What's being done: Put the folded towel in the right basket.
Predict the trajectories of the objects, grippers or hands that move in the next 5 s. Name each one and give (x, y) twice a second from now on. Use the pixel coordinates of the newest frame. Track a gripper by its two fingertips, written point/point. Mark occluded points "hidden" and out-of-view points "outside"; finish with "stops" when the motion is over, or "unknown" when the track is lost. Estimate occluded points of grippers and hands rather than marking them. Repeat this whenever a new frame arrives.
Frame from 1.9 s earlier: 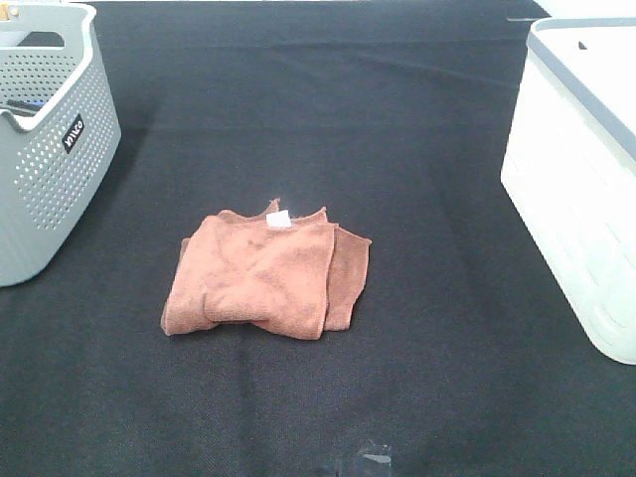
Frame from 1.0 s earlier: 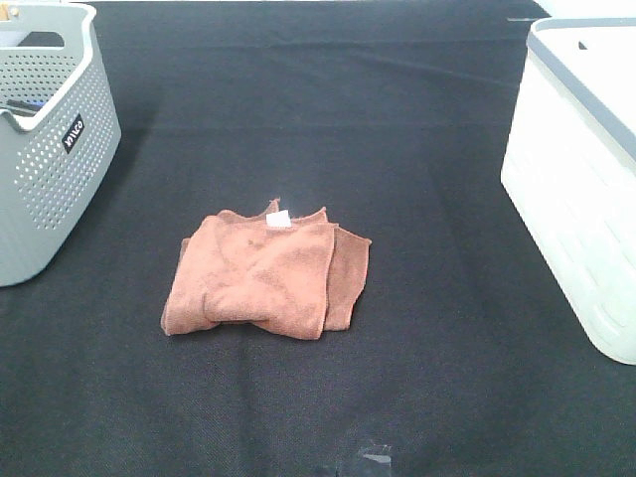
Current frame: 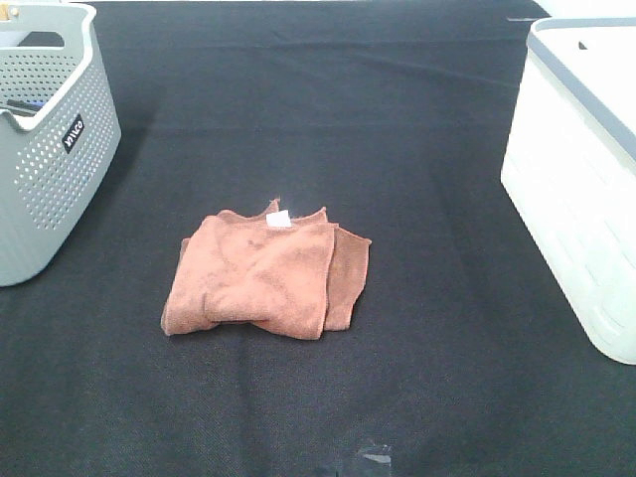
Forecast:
black robot gripper: outside outside outside outside outside outside (510, 44)/(611, 97) (407, 115)/(497, 156) (346, 195)/(424, 228) (337, 247)/(409, 277) (324, 241)/(391, 276)

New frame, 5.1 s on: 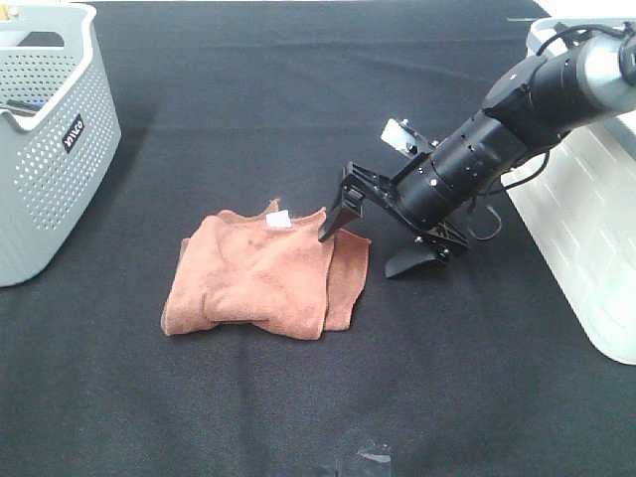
folded salmon-pink towel: (265, 274) (259, 276) (244, 281) (241, 257) (356, 105) hidden hidden hidden hidden hidden hidden
black robot gripper: (320, 240)/(387, 275) (284, 246)/(341, 273) (253, 273)/(280, 280) (232, 231)/(252, 236) outside outside outside outside outside outside outside

